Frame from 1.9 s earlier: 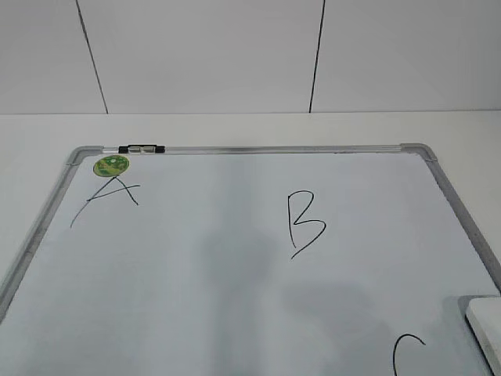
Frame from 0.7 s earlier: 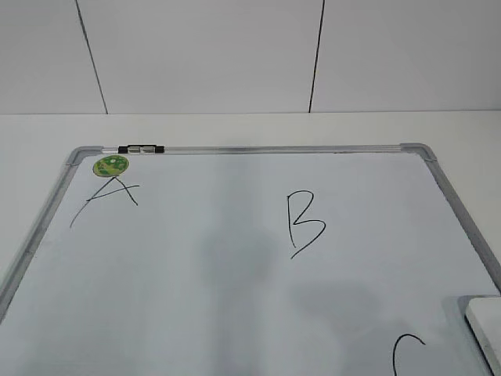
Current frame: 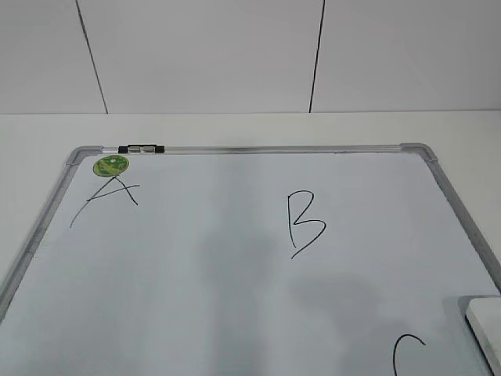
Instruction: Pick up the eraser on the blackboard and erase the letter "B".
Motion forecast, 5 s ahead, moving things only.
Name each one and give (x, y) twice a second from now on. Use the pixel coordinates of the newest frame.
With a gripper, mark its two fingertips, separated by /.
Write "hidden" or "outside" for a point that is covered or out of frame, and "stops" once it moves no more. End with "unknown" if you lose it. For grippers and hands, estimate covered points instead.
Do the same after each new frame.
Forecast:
robot's left gripper: outside outside outside outside (9, 184)/(30, 186) (31, 194)/(50, 195) (58, 184)/(76, 186) (77, 190)/(93, 191) (87, 196)/(90, 196) stops

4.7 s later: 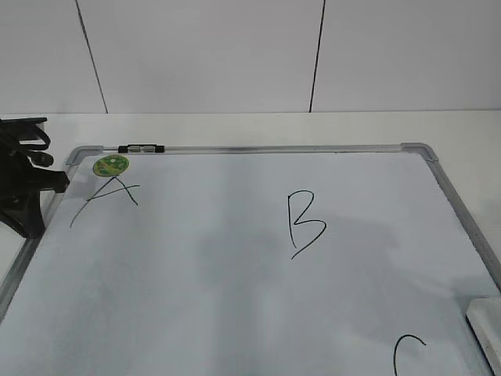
white eraser: (493, 335) (493, 335) (493, 335) (493, 335) (496, 330) (497, 316) (475, 255) (381, 217) (339, 203) (265, 231) (276, 221)
robot's right gripper: outside outside (499, 356)/outside (491, 361)/outside (494, 364)/outside (497, 340)/outside (453, 240)/(499, 249) (345, 212)/(384, 210) (314, 204)/(349, 200) (226, 235)/(262, 224) (250, 220)/(285, 213)

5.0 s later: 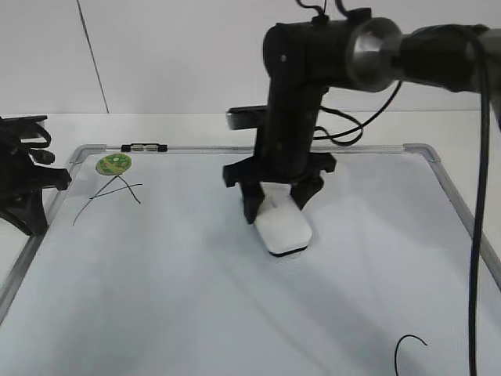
white eraser: (278, 219) (346, 197) (381, 187) (368, 205) (321, 211) (269, 212) (309, 189) (350, 188) (366, 238) (348, 235) (320, 238)
robot's right gripper: (258, 216)/(292, 210) (323, 191)/(357, 188) (354, 182)/(393, 177) (337, 202)/(373, 199) (300, 206)/(335, 200) (227, 219)/(262, 210) (303, 181)/(337, 180) (318, 167)/(355, 163) (333, 233)/(372, 227) (320, 233)/(358, 228) (206, 276)/(246, 263)

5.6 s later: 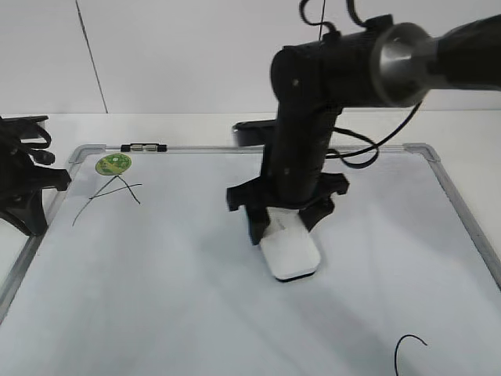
white eraser: (286, 241) (341, 212) (319, 210) (290, 205) (320, 183) (361, 177) (413, 191) (454, 203) (448, 209) (446, 212) (445, 214)
robot's right gripper: (260, 239)/(297, 232) (330, 207)/(367, 208) (269, 207)/(304, 202) (251, 211)/(286, 204) (275, 194)/(310, 189) (342, 165)/(380, 164) (424, 204)/(466, 205) (424, 199)/(465, 200) (420, 207)/(460, 206) (419, 210)/(458, 209) (419, 211)/(458, 211)

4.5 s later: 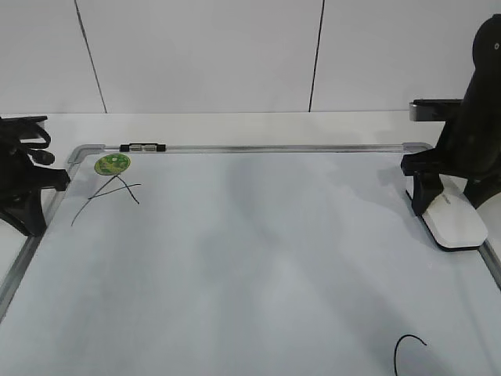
robot's left gripper: (89, 197)/(90, 197) (89, 197)/(90, 197) (89, 197)/(90, 197) (89, 197)/(90, 197) (76, 189)/(97, 190) (56, 139)/(80, 141) (18, 70)/(40, 72) outside outside stops
robot's right gripper: (419, 210)/(458, 209) (419, 211)/(458, 211) (418, 214)/(466, 213) (417, 147)/(462, 149) (433, 104)/(481, 108) (441, 79)/(490, 84) outside outside stops

